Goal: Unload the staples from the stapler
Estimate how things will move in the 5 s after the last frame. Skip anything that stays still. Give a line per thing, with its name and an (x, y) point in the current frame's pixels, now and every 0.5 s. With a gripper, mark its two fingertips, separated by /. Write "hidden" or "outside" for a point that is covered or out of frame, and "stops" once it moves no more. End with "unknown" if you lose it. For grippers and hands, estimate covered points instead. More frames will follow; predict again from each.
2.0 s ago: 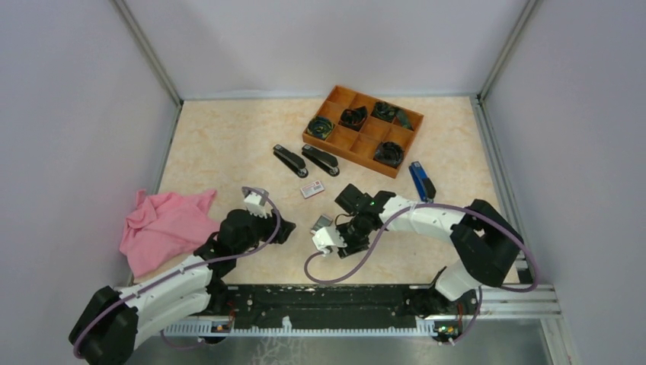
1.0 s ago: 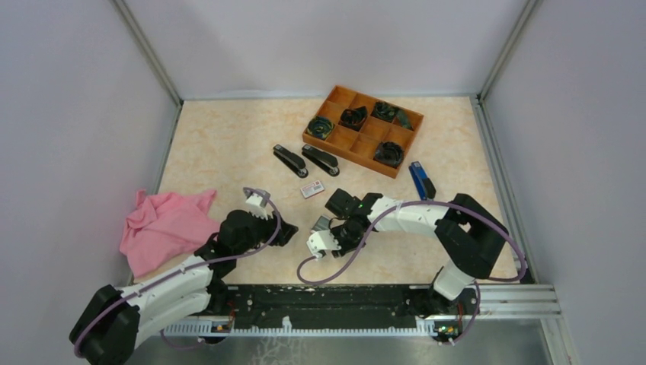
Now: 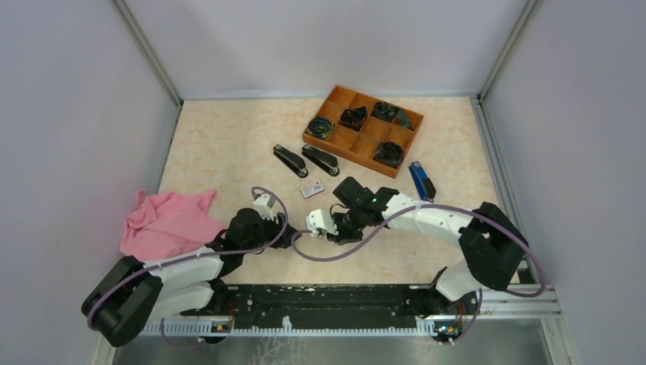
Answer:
robot's left gripper: (289, 230)/(300, 233) (290, 225)/(301, 226) (287, 228)/(298, 230) (287, 229)/(298, 230) (295, 239)/(301, 239) (300, 242)/(305, 242) (303, 242)/(307, 242) (303, 242)/(307, 241) stops
robot's right gripper: (339, 242)/(338, 239) (318, 220)/(319, 217) (314, 222)/(315, 219) (313, 220)/(315, 218) (314, 222)/(316, 220) stops

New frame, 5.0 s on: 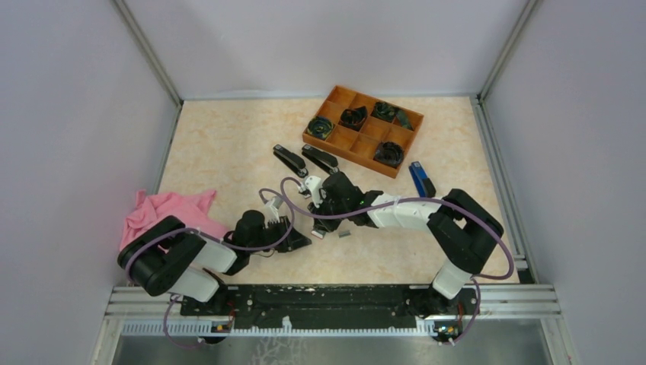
robot's left gripper: (308, 241)/(311, 240) (308, 240)/(311, 240) (310, 240)/(312, 240) (313, 238)/(315, 238) (314, 226)/(317, 225) (304, 229)/(308, 230) (302, 234)/(306, 234) stops

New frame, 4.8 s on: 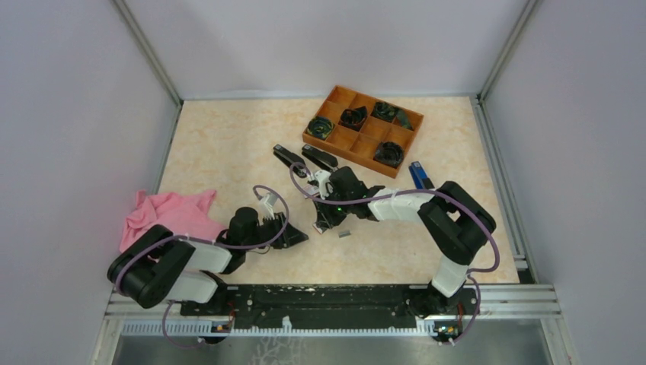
robot's left gripper: (302, 236)/(307, 236) (302, 235)/(306, 234) (304, 233)/(307, 233) (303, 233)/(307, 233) (303, 233)/(307, 233) (303, 233)/(307, 233) (303, 231)/(307, 231) (316, 224)/(323, 236) (329, 222)/(336, 248) (343, 223)/(347, 238) (342, 226)/(344, 237)
robot's right gripper: (317, 224)/(321, 221) (320, 214)/(321, 213) (322, 221)/(323, 220) (319, 224)/(321, 223) (320, 227)/(322, 224) (320, 227)/(322, 224) (318, 227)/(320, 225) (327, 203)/(328, 197) (365, 191)/(368, 175) (369, 193)/(373, 179) (369, 192)/(373, 178)

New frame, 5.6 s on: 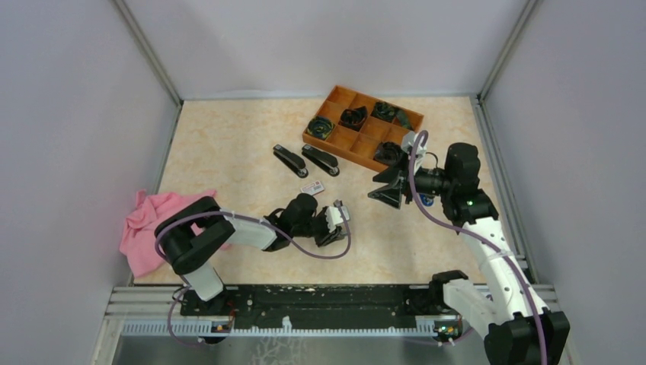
small grey staple strip: (344, 234) (344, 234) hidden (349, 225) (349, 210) (349, 202) (349, 202) (349, 202) (350, 203) hidden hidden
robot's left gripper: (342, 229)/(344, 237) (345, 235)/(346, 237) (341, 241)/(342, 243) (345, 226)/(346, 227) (344, 211)/(344, 211) (344, 204)/(344, 204) (345, 201)/(346, 201) (347, 201)/(347, 202) (318, 213)/(322, 220) (283, 217)/(299, 226) (282, 224)/(300, 232)
robot's right gripper: (368, 191)/(373, 177) (368, 192)/(373, 178) (366, 194)/(371, 181) (361, 197)/(364, 186) (353, 203)/(354, 191) (349, 198)/(351, 189) (348, 196)/(348, 192) (348, 194)/(348, 192) (349, 193)/(349, 191) (318, 208)/(319, 204) (318, 217)/(320, 214)

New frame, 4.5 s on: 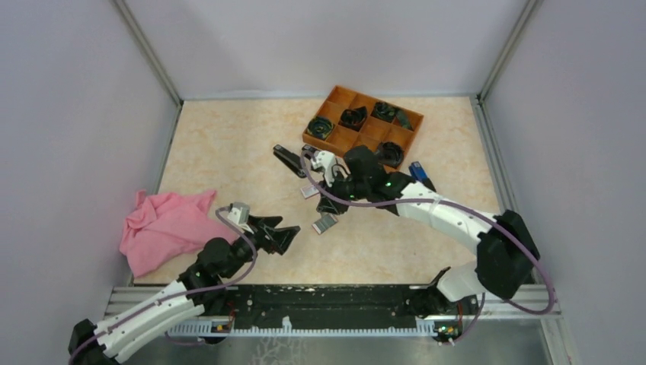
robot's left gripper: (282, 217)/(298, 226) (282, 224)/(300, 232) (282, 222)/(300, 230) (282, 222)/(300, 229) (282, 221)/(300, 229) (282, 221)/(300, 229) (283, 221)/(300, 229) (287, 225)/(302, 233) (302, 214)/(304, 214) (309, 213)/(310, 213) (314, 212)/(314, 212)
robot's right gripper: (318, 208)/(319, 205) (318, 218)/(320, 214) (317, 220)/(319, 217) (318, 220)/(320, 217) (318, 221)/(320, 218) (319, 222)/(321, 218) (320, 221)/(321, 219) (323, 223)/(325, 220) (337, 214)/(338, 210) (337, 220)/(338, 220) (340, 238)/(341, 237)

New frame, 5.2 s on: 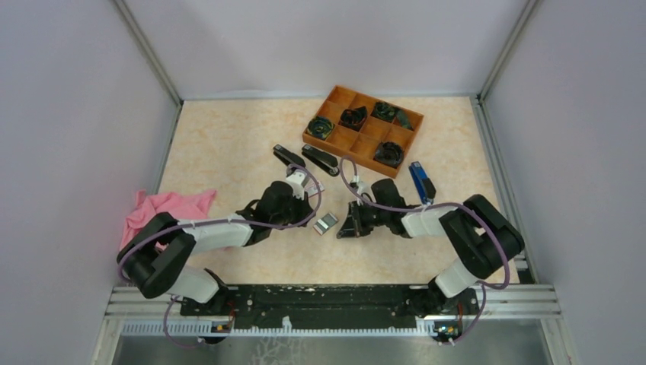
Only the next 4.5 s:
robot's left gripper: (314, 212)/(315, 212) (315, 212)/(316, 212) (316, 214)/(316, 214) (318, 215)/(318, 215) (320, 217)/(320, 217) (322, 218)/(323, 218) (322, 219)/(323, 219) (319, 207)/(326, 210) (293, 210)/(311, 218) (302, 176)/(321, 190)
robot's right gripper: (337, 235)/(338, 234) (332, 231)/(333, 231) (331, 232)/(332, 232) (330, 231)/(331, 231) (330, 231)/(331, 231) (330, 231)/(331, 231) (331, 231)/(331, 231) (333, 222)/(334, 221) (356, 195)/(358, 189) (356, 205)/(356, 192)

